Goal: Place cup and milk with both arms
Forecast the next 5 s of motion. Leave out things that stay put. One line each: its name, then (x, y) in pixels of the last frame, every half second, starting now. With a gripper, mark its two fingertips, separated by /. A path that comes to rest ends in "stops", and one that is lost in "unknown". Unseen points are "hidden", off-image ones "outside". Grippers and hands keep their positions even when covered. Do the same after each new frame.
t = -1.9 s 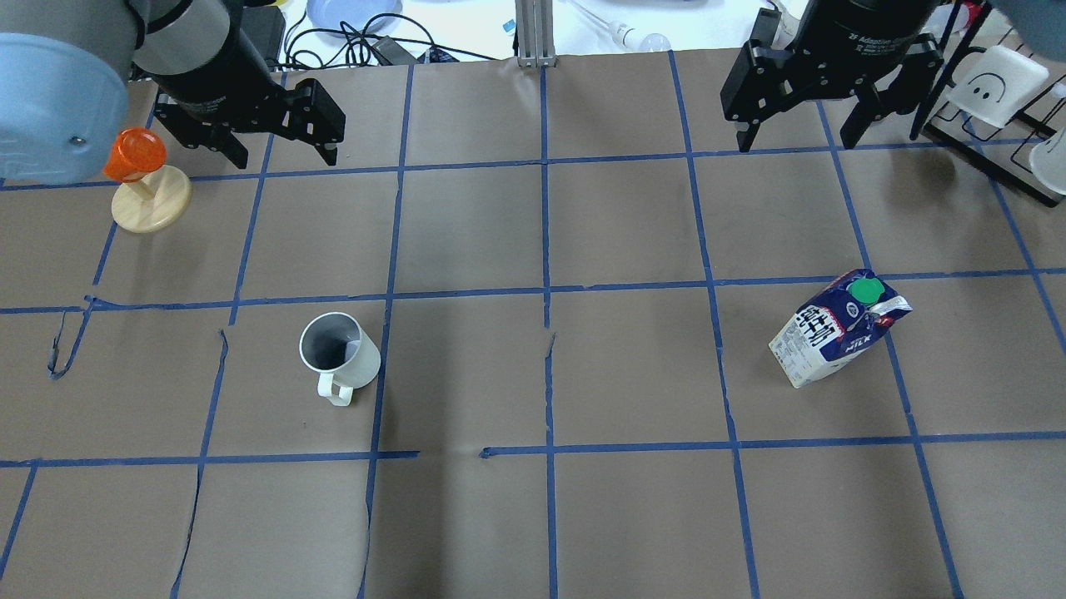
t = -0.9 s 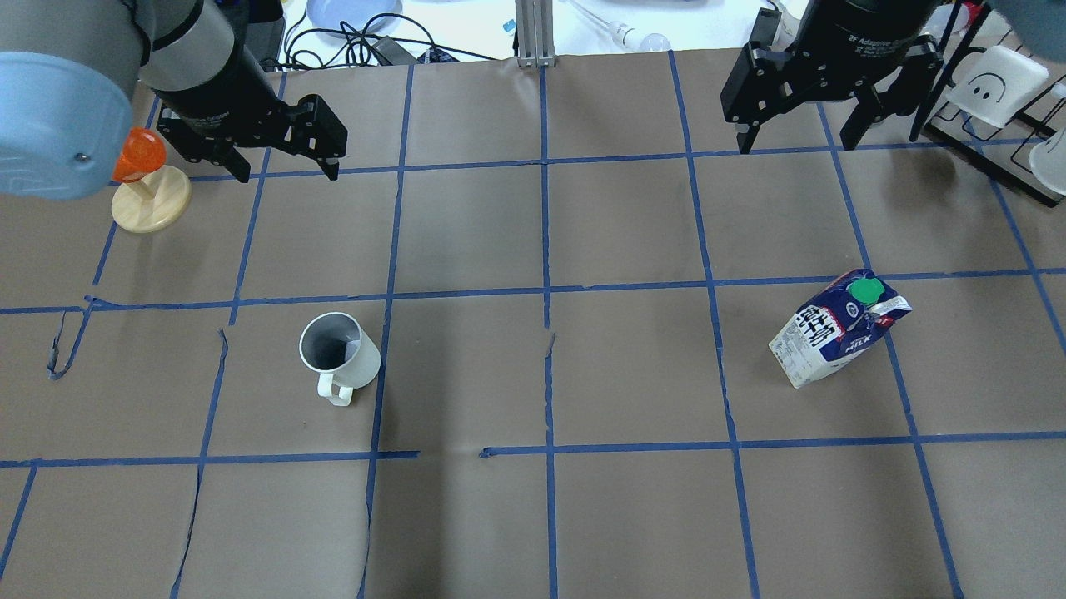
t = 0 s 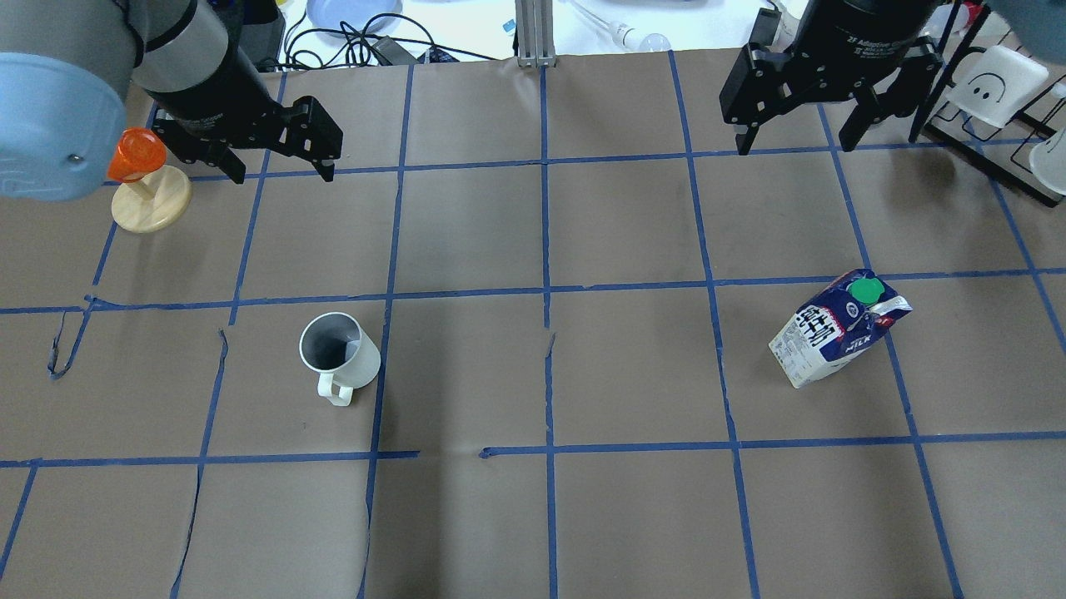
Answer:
robot's left gripper: (246, 177)/(327, 174) (243, 195)/(324, 193) (240, 199)/(321, 197) (237, 203)/(318, 201) (239, 236)/(314, 242) (234, 293)/(302, 303) (252, 336)/(314, 344) (260, 333)/(320, 340) (271, 334)/(326, 339) (293, 344)/(334, 346) (322, 342)/(325, 342)

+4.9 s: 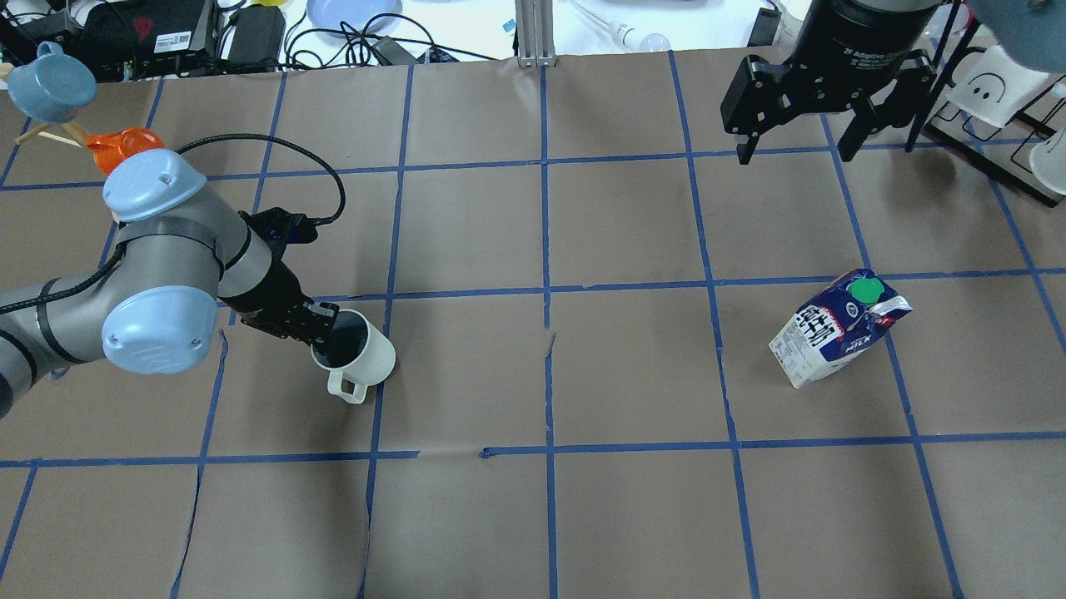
white mug: (355, 353) (366, 269) (414, 204) (483, 186) (526, 187) stops
blue and white milk carton: (838, 328) (838, 328) (838, 328) (838, 328) (838, 328) (838, 328) (838, 328) (838, 328) (838, 328) (843, 311) (819, 258)
robot's left gripper: (323, 344)/(325, 344) (322, 269)/(325, 269) (375, 199)/(378, 199) (459, 176)/(462, 175) (499, 184)/(502, 184) (493, 162)/(518, 157) (387, 113)/(452, 108) (282, 140)/(361, 142) (251, 169)/(329, 178) (254, 157)/(330, 166) (252, 157)/(328, 166)
robot's right gripper: (745, 156)/(838, 155) (746, 156)/(839, 154) (745, 156)/(838, 155) (745, 157)/(838, 155) (745, 156)/(838, 154) (758, 169)/(843, 163) (820, 229)/(895, 212) (824, 304)/(887, 281) (840, 321)/(888, 299) (852, 308)/(878, 296) (834, 241)/(864, 235)

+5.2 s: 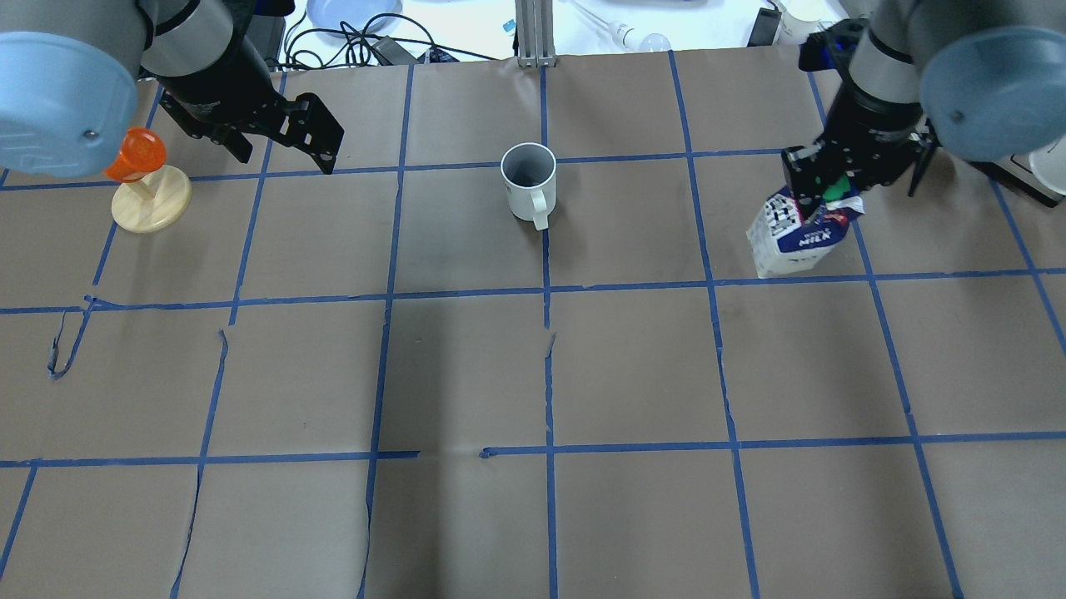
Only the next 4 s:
blue and white milk carton: (801, 226) (736, 165) (645, 163) (610, 165) (604, 168) stops
robot's right gripper: (806, 209)/(837, 205) (724, 137)/(753, 135) (631, 139)/(657, 141) (600, 147)/(625, 151) (594, 151)/(620, 155) (586, 113)/(651, 120) (657, 87)/(742, 86) (702, 147)/(793, 142) (713, 142)/(806, 135)

